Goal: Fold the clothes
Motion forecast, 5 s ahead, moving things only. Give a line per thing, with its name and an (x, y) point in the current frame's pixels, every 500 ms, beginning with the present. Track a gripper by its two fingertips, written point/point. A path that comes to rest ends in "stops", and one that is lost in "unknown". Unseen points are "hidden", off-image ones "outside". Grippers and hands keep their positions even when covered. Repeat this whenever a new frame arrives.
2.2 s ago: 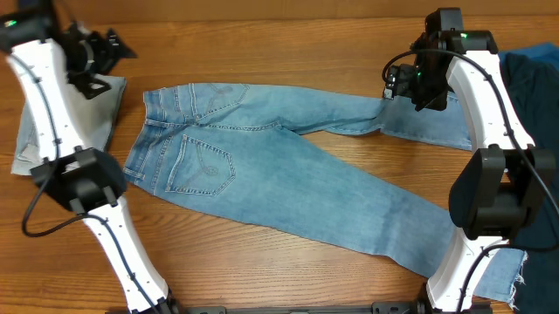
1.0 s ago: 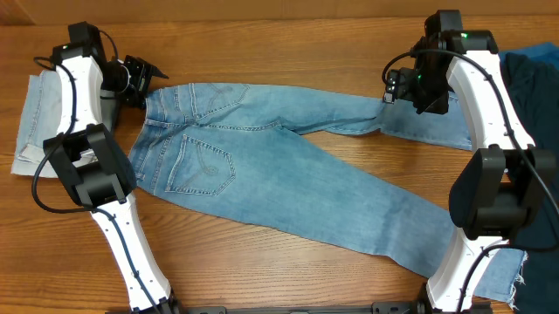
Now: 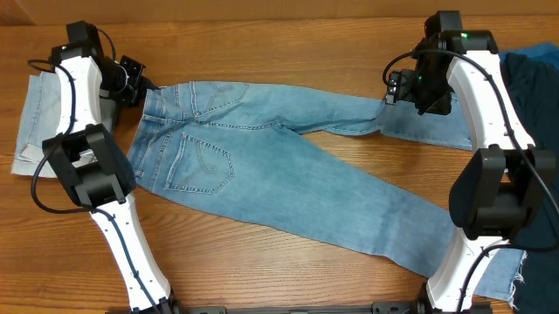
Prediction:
blue jeans with frayed hems: (306, 169) (299, 155) (295, 147) (293, 147) (293, 147) (293, 147) (293, 147) (291, 148) (289, 152) stops
robot's left gripper: (157, 89)/(157, 89) (152, 43)/(153, 42) (163, 26)/(190, 25) (139, 31)/(150, 30) (145, 71)/(145, 71) (157, 146)/(157, 146) (134, 142)/(134, 142) (138, 162)/(139, 162) (154, 199)/(154, 199) (150, 177)/(151, 176) (155, 121)/(156, 120)
robot's right gripper: (386, 102)/(422, 110) (386, 102)/(422, 109) (386, 100)/(422, 107) (387, 87)/(425, 94) (411, 64)/(455, 80) (423, 78)/(468, 98) (423, 74)/(469, 94) stops

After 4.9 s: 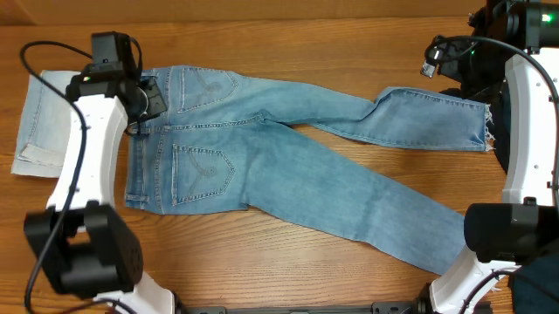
blue jeans with frayed hems: (286, 156) (284, 155) (283, 154) (281, 153) (280, 153) (280, 153) (280, 153) (280, 152) (279, 151) (276, 151) (278, 155)
robot's left gripper: (146, 112)/(152, 110) (161, 137)/(161, 137) (153, 126)/(156, 126) (152, 126)/(157, 126) (147, 133)/(151, 132) stops
robot's right gripper: (423, 71)/(469, 91) (424, 72)/(470, 91) (408, 120)/(442, 143) (415, 134)/(415, 134) (414, 106)/(414, 106) (416, 68)/(428, 84) (406, 83)/(411, 96) (403, 89)/(403, 89) (411, 43)/(411, 43) (412, 49)/(412, 49) (416, 129)/(417, 129)

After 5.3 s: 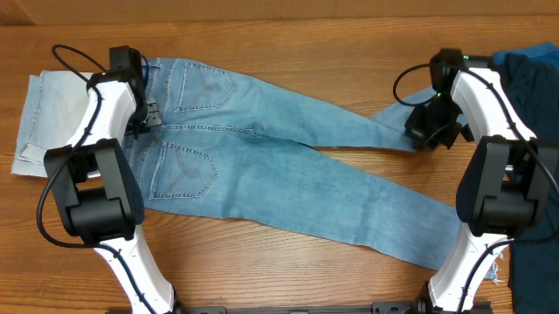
robot's left gripper: (140, 129)/(140, 129) (132, 72)/(132, 72) (171, 88)/(171, 88) (166, 113)/(166, 113) (150, 123)/(151, 123) (143, 69)/(143, 69) (108, 50)/(108, 50) (127, 140)/(127, 140) (156, 165)/(168, 161) (167, 153)/(175, 149) (169, 152)/(178, 149)
robot's right gripper: (418, 148)/(419, 149) (426, 105)/(440, 110) (420, 105)/(420, 105) (424, 104)/(424, 104) (455, 86)/(455, 86) (480, 43)/(480, 43) (507, 16)/(507, 16) (464, 192)/(464, 192) (425, 205)/(425, 205) (416, 211)/(416, 211) (418, 222)/(418, 222)

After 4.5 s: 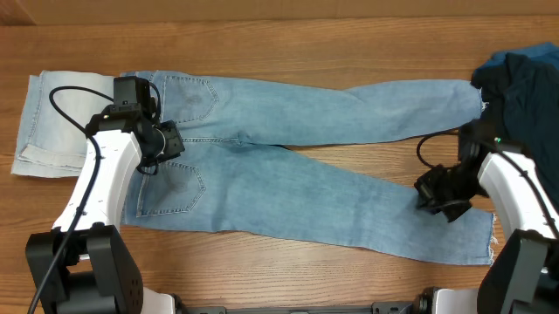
blue jeans with frayed hems: (269, 160) (269, 160) (270, 160) (275, 155) (281, 150) stops
robot's left gripper: (167, 153)/(175, 149) (169, 152)/(177, 149) (169, 152)/(178, 148) (169, 151)/(178, 148) (155, 123)/(166, 119) (127, 95)/(173, 81) (130, 105)/(174, 87) (116, 133)/(160, 111) (129, 181)/(163, 151) (150, 207)/(180, 175) (136, 217)/(168, 185)
robot's right gripper: (417, 209)/(417, 209) (418, 221)/(418, 222) (419, 220)/(419, 220) (440, 172)/(440, 172) (444, 130)/(464, 145) (418, 93)/(455, 108) (392, 103)/(429, 100) (458, 120)/(497, 145) (490, 149)/(519, 187) (473, 183)/(492, 222) (472, 183)/(488, 222)

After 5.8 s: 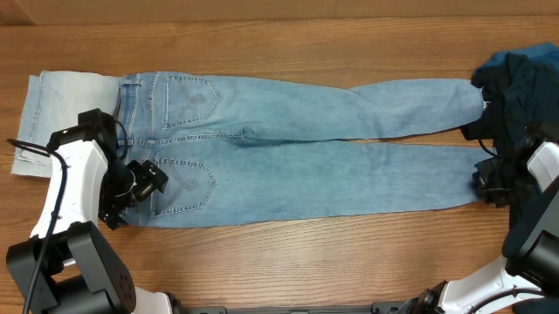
blue jeans with frayed hems: (281, 150) (281, 150) (281, 150) (281, 150) (281, 151) (281, 151) (282, 144) (285, 136) (285, 126) stops
robot's left gripper: (129, 225)/(163, 192) (117, 229)/(154, 197) (122, 230)/(156, 198) (121, 237)/(152, 204) (129, 230)/(149, 202) (139, 214)/(139, 214) (122, 193)/(122, 193) (109, 166)/(110, 166) (102, 146)/(104, 144) (102, 131)/(103, 129) (107, 123)/(109, 121)
robot's right gripper: (478, 188)/(482, 197) (478, 189)/(480, 193) (479, 190)/(480, 192) (479, 190)/(480, 192) (480, 190)/(480, 190) (480, 190)/(480, 190) (486, 166)/(486, 166) (503, 129)/(503, 129) (511, 113)/(511, 113) (509, 115)/(509, 115) (494, 116)/(494, 116)

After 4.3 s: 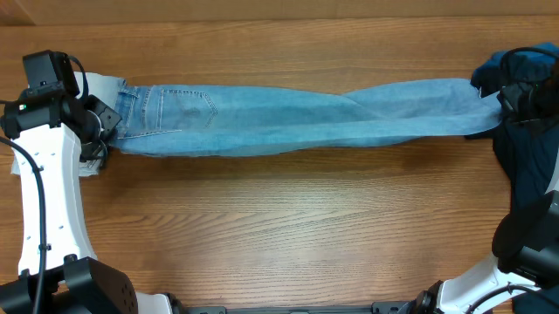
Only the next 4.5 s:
robot's left gripper: (103, 136)/(104, 135) (103, 125)/(105, 122) (109, 116)/(111, 114) (108, 110)/(109, 109) (124, 105)/(125, 103) (122, 101)/(123, 100) (97, 96)/(121, 76) (141, 75)/(141, 75) (188, 121)/(188, 121) (195, 123)/(195, 122)
robot's right gripper: (510, 114)/(510, 114) (496, 118)/(496, 118) (492, 114)/(492, 114) (486, 115)/(486, 115) (489, 108)/(489, 108) (480, 102)/(480, 102) (477, 56)/(497, 86) (469, 94)/(470, 94) (412, 111)/(412, 111) (398, 123)/(398, 123)

